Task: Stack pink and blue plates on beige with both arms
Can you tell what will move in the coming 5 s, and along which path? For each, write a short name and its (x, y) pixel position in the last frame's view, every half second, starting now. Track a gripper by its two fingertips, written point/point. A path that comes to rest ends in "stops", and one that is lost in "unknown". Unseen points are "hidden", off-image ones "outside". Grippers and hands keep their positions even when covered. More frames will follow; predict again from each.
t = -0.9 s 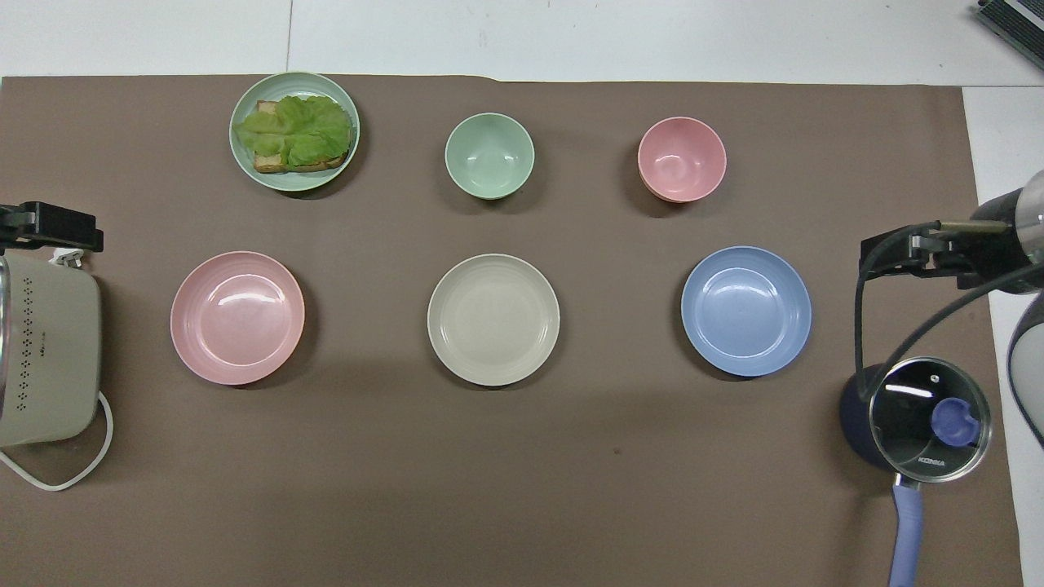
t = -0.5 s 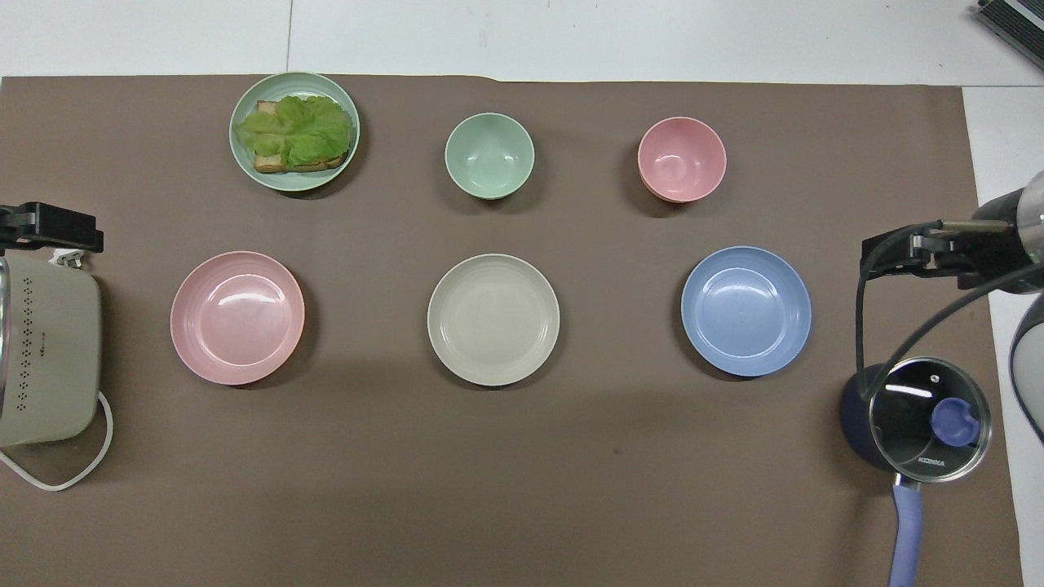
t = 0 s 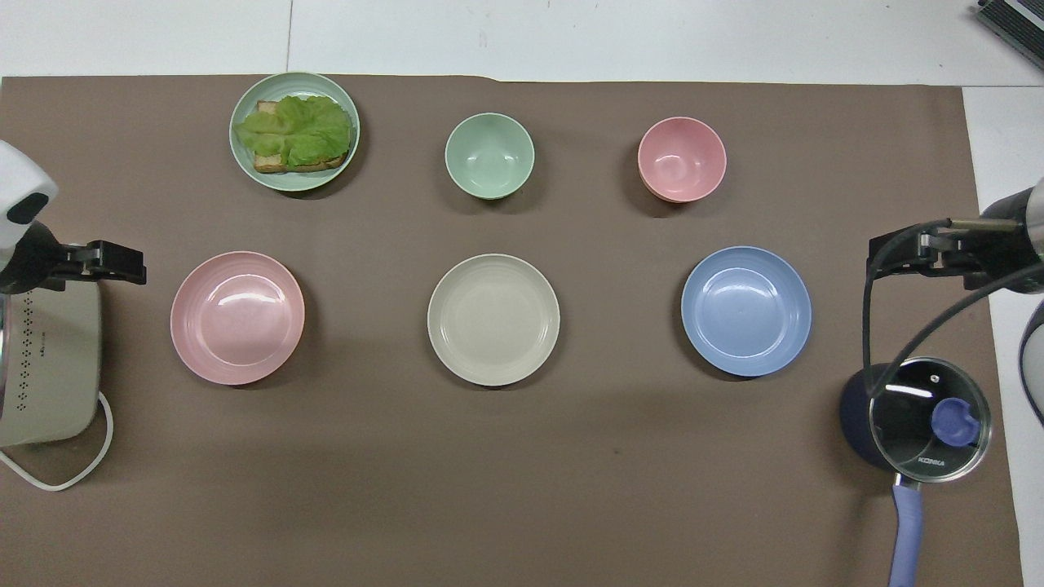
pink plate: (238, 316) (238, 316) (238, 316) (238, 316) (246, 331) (299, 307) (429, 301) (489, 313) stops
robot's left gripper: (137, 275)/(60, 282) (179, 299)/(117, 310) (204, 329)/(145, 342) (197, 344)/(166, 351) (180, 344)/(175, 345) (186, 320)/(182, 322) (383, 316)/(380, 317) (432, 318)/(409, 324) (347, 278)/(285, 294) (191, 240)/(111, 252) (122, 228)/(31, 236)
robot's right gripper: (972, 281)/(878, 271) (972, 281)/(878, 271) (972, 282)/(878, 272) (972, 282)/(878, 272) (972, 282)/(878, 272) (972, 282)/(878, 272) (972, 282)/(878, 272) (972, 283)/(879, 273) (973, 282)/(882, 273) (924, 271)/(857, 269) (844, 272)/(795, 269)

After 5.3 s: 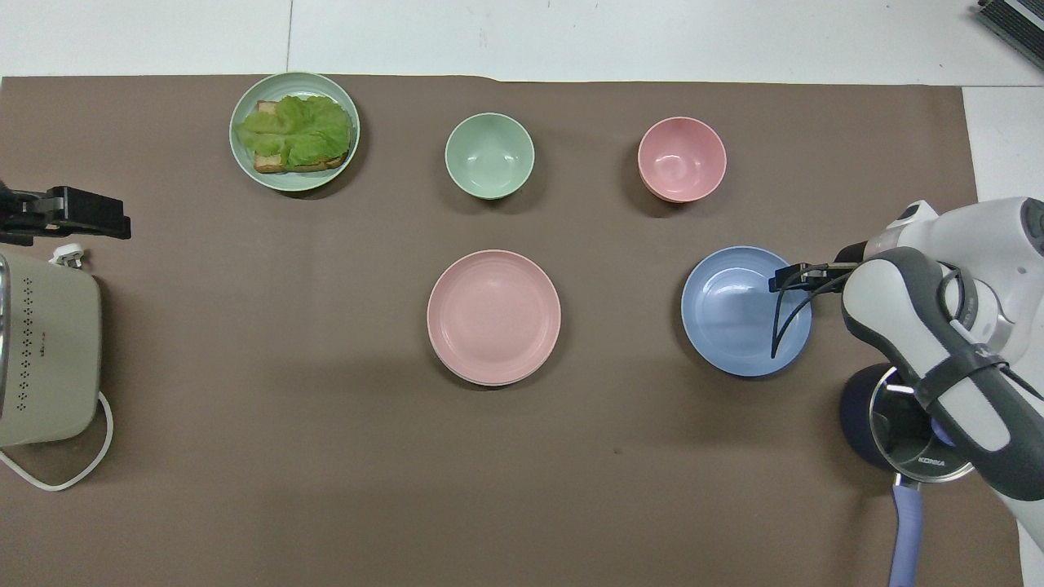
blue plate: (746, 310) (743, 311) (704, 299) (649, 285) (537, 296) (492, 316) stops
robot's right gripper: (818, 290)/(778, 288) (807, 304)/(782, 304) (805, 297)/(803, 297) (715, 283)/(712, 283) (600, 308)/(597, 307) (563, 318)/(560, 318) (571, 317)/(553, 316) (615, 306)/(558, 303) (790, 283)/(723, 273) (925, 282)/(841, 274) (963, 290)/(869, 284)

